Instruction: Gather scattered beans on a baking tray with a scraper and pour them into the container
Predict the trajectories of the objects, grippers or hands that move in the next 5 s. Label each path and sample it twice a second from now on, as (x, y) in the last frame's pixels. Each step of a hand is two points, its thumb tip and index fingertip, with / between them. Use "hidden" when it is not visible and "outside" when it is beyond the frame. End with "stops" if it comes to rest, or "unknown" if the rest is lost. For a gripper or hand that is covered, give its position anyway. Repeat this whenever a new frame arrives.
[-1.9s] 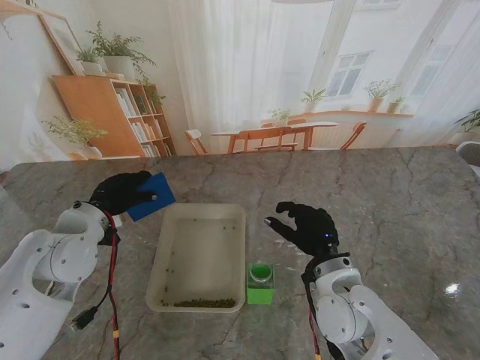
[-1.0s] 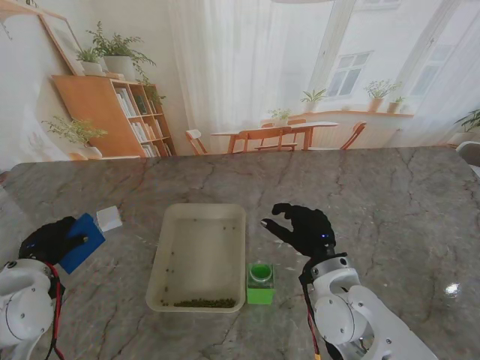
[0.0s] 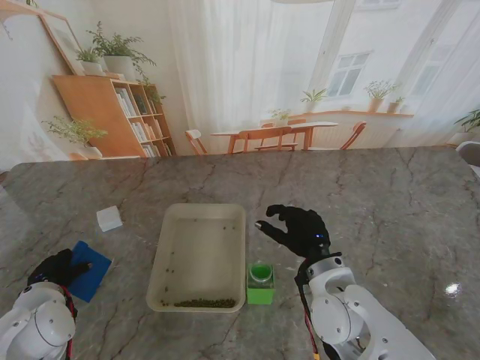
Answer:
beige baking tray: (199, 259) (199, 259) (199, 259) (199, 259) (199, 259) (199, 259) (199, 259) (199, 259) (197, 257) (196, 256) (190, 257)
green beans: (206, 303) (206, 303) (206, 303) (206, 303) (206, 303) (206, 303) (206, 303) (206, 303) (202, 301) (200, 301) (194, 303)
left robot hand: (90, 265)/(74, 254) (93, 271)/(77, 251) (96, 275)/(81, 247) (102, 249)/(84, 216) (140, 241)/(115, 216) (161, 237)/(135, 220) (169, 237)/(146, 223) (173, 236)/(156, 221) (173, 234)/(159, 219) (173, 232)/(161, 218) (167, 234)/(154, 218)
right robot hand: (257, 224)/(269, 214) (256, 225)/(268, 214) (256, 224)/(268, 214) (259, 224)/(270, 213) (262, 223)/(273, 212) (264, 222)/(275, 211) (265, 222)/(276, 211) (265, 221)/(277, 211) stops

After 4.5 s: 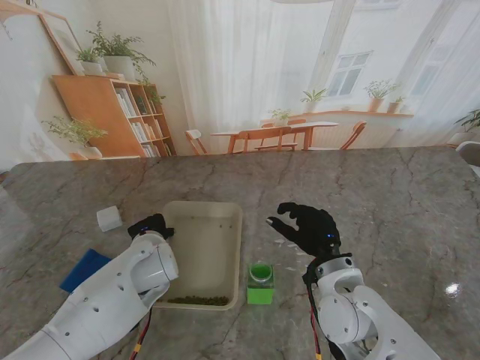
beige baking tray: (196, 256) (190, 257) (190, 254) (188, 248) (186, 242) (186, 230) (187, 214) (194, 192) (205, 187) (216, 187) (222, 189)
green beans: (200, 301) (194, 303) (194, 301) (202, 291) (211, 280) (214, 268) (215, 254) (223, 238) (230, 238) (240, 242) (242, 247)
left robot hand: (173, 232)/(161, 218) (167, 234)/(154, 218) (166, 224)/(151, 213) (160, 222)/(144, 213) (154, 221)/(138, 213) (153, 208)/(136, 200) (154, 190)/(136, 181) (161, 165)/(141, 153) (174, 157)/(154, 142) (184, 155)/(164, 140) (190, 156)/(170, 139)
right robot hand: (269, 220)/(280, 211) (269, 220)/(281, 211) (270, 220)/(282, 210) (272, 220)/(283, 210) (273, 219)/(284, 210) (275, 219)/(286, 210) (277, 218)/(289, 210) (279, 218)/(289, 208) (284, 219)/(292, 201) (281, 232)/(287, 209) (278, 240)/(281, 217)

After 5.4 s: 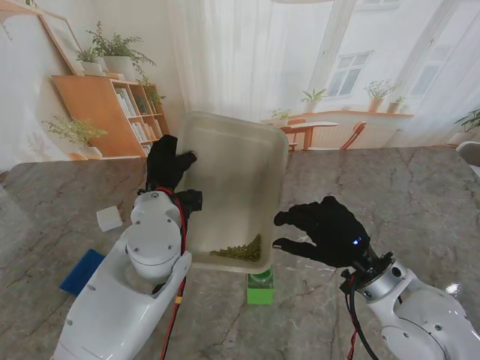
beige baking tray: (227, 191) (229, 191) (229, 187) (232, 185) (235, 187) (239, 187) (240, 187) (243, 186) (246, 185) (250, 184) (252, 183)
left robot hand: (194, 156)/(175, 139) (198, 153)/(179, 134) (199, 149)/(180, 130) (203, 146)/(184, 127) (206, 147)/(188, 128) (209, 147)/(191, 127) (212, 146)/(194, 125) (215, 145)/(198, 124) (220, 144)/(203, 122) (225, 142)/(209, 121) (227, 141)/(212, 119)
right robot hand: (275, 245)/(277, 221) (274, 245)/(275, 222) (272, 245)/(274, 222) (272, 245)/(273, 222) (271, 246)/(271, 224) (267, 252)/(266, 229) (263, 254)/(262, 232) stops

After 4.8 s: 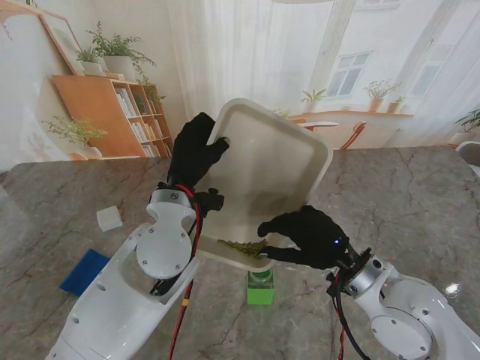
beige baking tray: (252, 183) (252, 182) (252, 182) (253, 181) (254, 181) (257, 182) (259, 183) (259, 183) (260, 184) stops
left robot hand: (227, 141)/(211, 119) (227, 140)/(212, 118) (229, 139)/(214, 118) (230, 139)/(215, 117) (232, 139)/(217, 117) (234, 140)/(220, 119) (236, 140)/(221, 119) (237, 141)/(222, 119) (238, 142)/(224, 120) (240, 142)/(226, 120) (242, 142)/(228, 120)
right robot hand: (262, 253)/(261, 232) (262, 253)/(262, 232) (262, 255)/(261, 234) (263, 255)/(261, 234) (263, 256)/(262, 235) (264, 259)/(262, 238) (263, 263)/(261, 241) (261, 265)/(259, 243) stops

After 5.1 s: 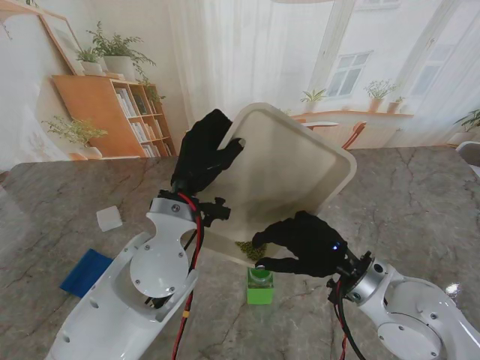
beige baking tray: (264, 184) (265, 185) (268, 188) (268, 189) (269, 189) (268, 191) (266, 192) (268, 191) (265, 186) (255, 172) (238, 156)
green beans: (254, 250) (257, 252) (261, 256) (260, 258) (260, 256) (257, 255) (258, 267) (259, 278) (259, 284) stops
left robot hand: (242, 142)/(229, 120) (243, 144)/(230, 121) (246, 147)/(233, 124) (246, 148)/(233, 124) (246, 149)/(234, 125) (246, 153)/(236, 130) (245, 155)/(233, 134) (246, 156)/(234, 134) (242, 149)/(229, 127) (230, 129)/(214, 107) (212, 113)/(194, 90)
right robot hand: (258, 265)/(256, 243) (258, 265)/(255, 243) (257, 266)/(254, 244) (254, 264)/(251, 242) (253, 262)/(250, 241) (251, 262)/(248, 241) (251, 262)/(248, 240) (252, 262)/(249, 240) (252, 260)/(249, 238) (249, 256)/(247, 233) (245, 247)/(244, 224)

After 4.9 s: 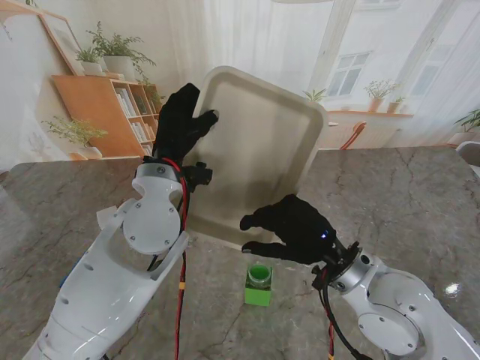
beige baking tray: (242, 157) (218, 148) (199, 145) (191, 166) (193, 189) (197, 199) (200, 204) (203, 208) stops
left robot hand: (216, 114)/(198, 91) (191, 110)/(175, 89) (173, 112)/(156, 94) (165, 139)/(149, 127) (166, 166)/(151, 155) (170, 178)/(155, 168) (176, 183)/(160, 173) (183, 183)/(165, 174) (188, 175)/(171, 160) (191, 167)/(178, 140) (185, 220)/(179, 193)
right robot hand: (245, 249)/(243, 226) (250, 236)/(251, 214) (258, 232)/(260, 211) (269, 232)/(272, 214) (270, 236)/(274, 220) (269, 239)/(273, 223) (268, 239)/(273, 224) (268, 240)/(272, 225) (270, 239)/(275, 224) (276, 239)/(280, 221) (277, 248)/(280, 219)

